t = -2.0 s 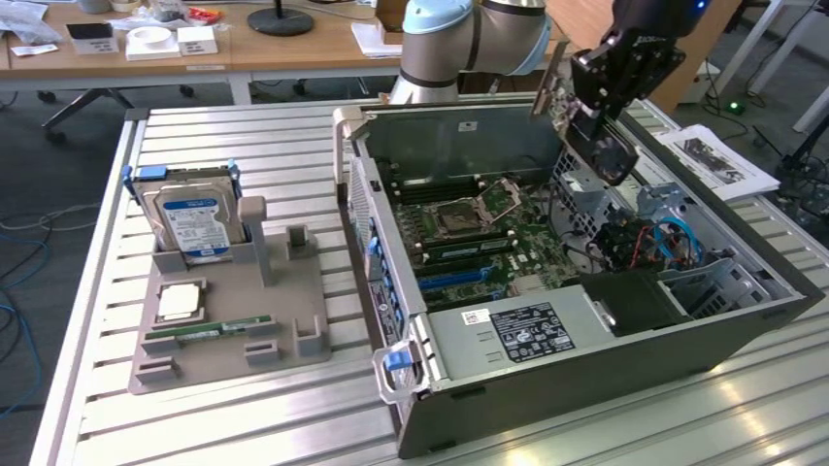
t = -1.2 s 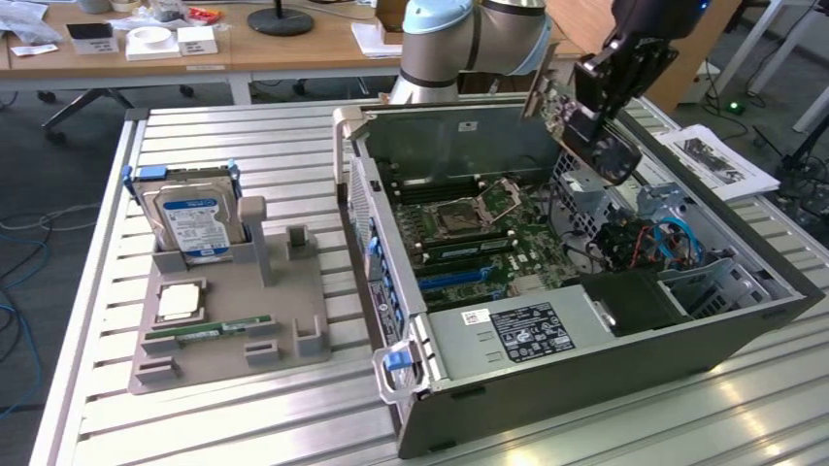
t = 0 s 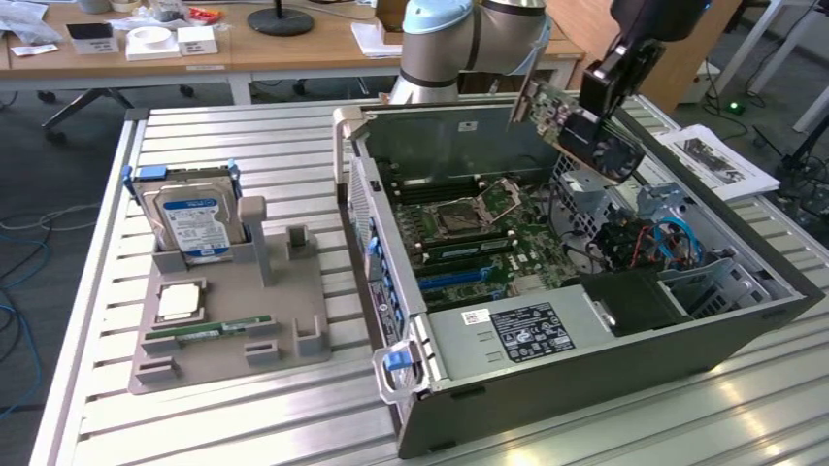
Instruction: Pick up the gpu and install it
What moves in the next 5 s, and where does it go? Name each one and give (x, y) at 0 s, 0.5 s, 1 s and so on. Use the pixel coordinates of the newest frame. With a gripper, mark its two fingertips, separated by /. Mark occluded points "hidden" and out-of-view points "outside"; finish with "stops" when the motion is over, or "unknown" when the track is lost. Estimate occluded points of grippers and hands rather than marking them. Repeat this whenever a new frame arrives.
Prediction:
graphics card: (579, 129) (577, 130) (576, 131) (574, 132) (572, 133) (570, 134) (568, 135) stops

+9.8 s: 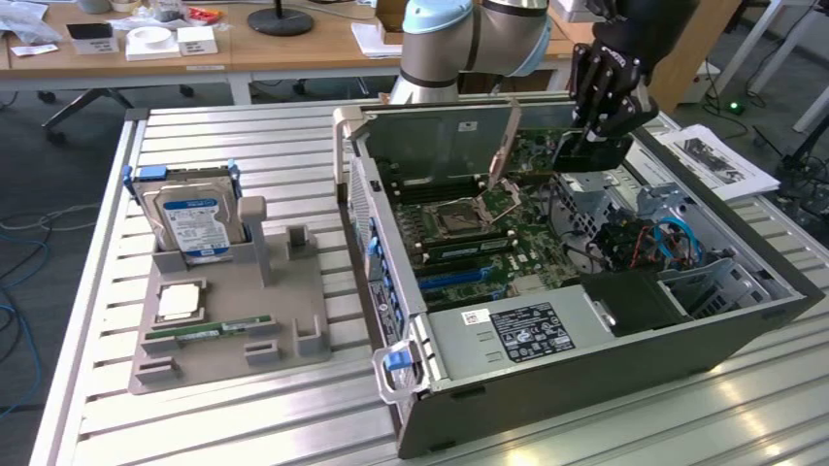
graphics card: (560, 148) (558, 149) (555, 150) (551, 152) (547, 154) (543, 155) (539, 157) (535, 158) (533, 161) (531, 165) (528, 168)
gripper: (574, 143)/(580, 152) (574, 143)/(579, 153) (570, 144)/(576, 154) (566, 145)/(572, 155) (562, 147)/(567, 156) (558, 148)/(563, 158) (553, 149)/(558, 159) (549, 152)/(554, 161) (547, 155)/(552, 164) (545, 158)/(550, 168) (543, 162)/(548, 172)

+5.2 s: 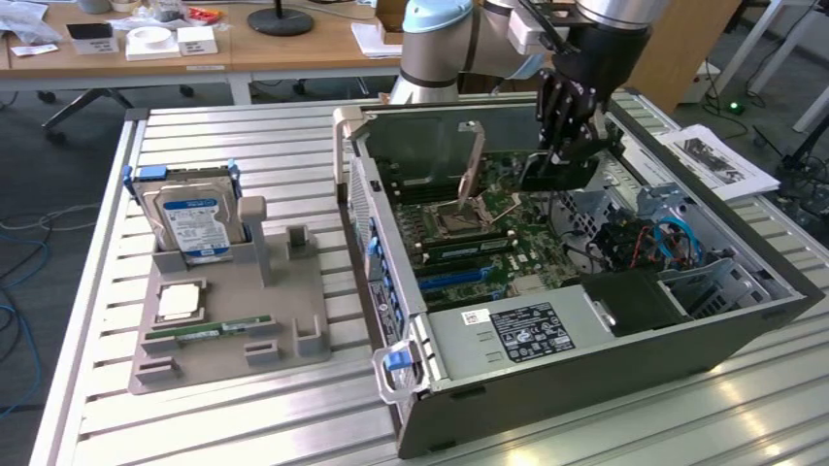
graphics card: (527, 170) (526, 172) (524, 175) (523, 177) (523, 177) (523, 178) (523, 178) (522, 180) (520, 181) stops
gripper: (542, 163)/(547, 173) (540, 167)/(545, 176) (538, 170)/(543, 179) (538, 172)/(542, 181) (537, 173)/(542, 182) (537, 173)/(542, 182) (537, 173)/(542, 183) (536, 174)/(541, 184) (534, 175)/(539, 185) (531, 176)/(536, 186) (527, 177)/(532, 187)

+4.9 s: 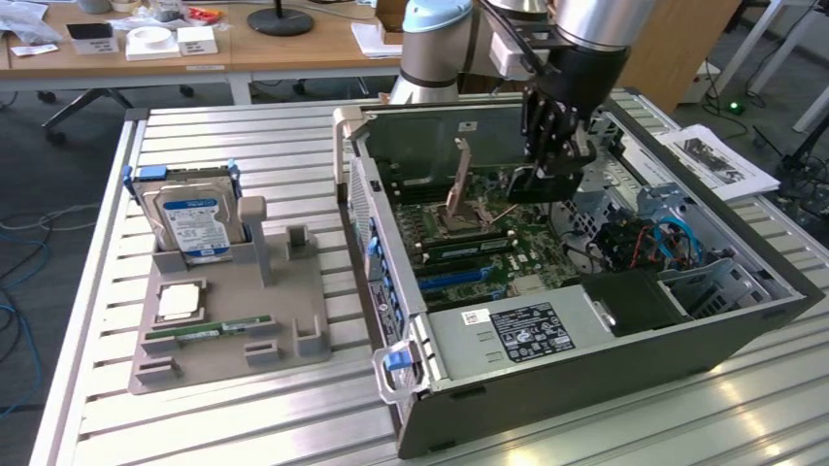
graphics card: (514, 183) (511, 184) (507, 185) (506, 186) (506, 187) (506, 188) (505, 189) stops

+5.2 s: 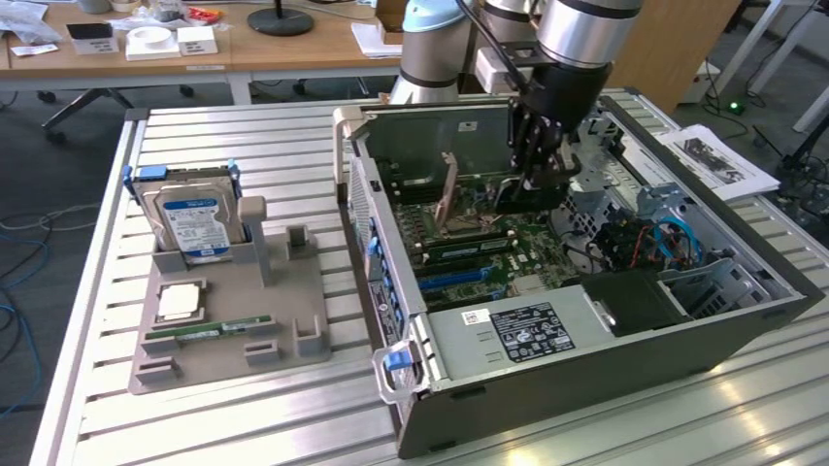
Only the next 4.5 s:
graphics card: (501, 195) (499, 199) (497, 201) (495, 203) (493, 205) (491, 207) (490, 209) (490, 211) stops
gripper: (515, 187)/(520, 197) (513, 190)/(518, 200) (511, 193)/(516, 203) (510, 193)/(515, 203) (506, 195)/(511, 204) (505, 197)/(509, 207) (503, 199)/(508, 209) (503, 201)/(508, 211) stops

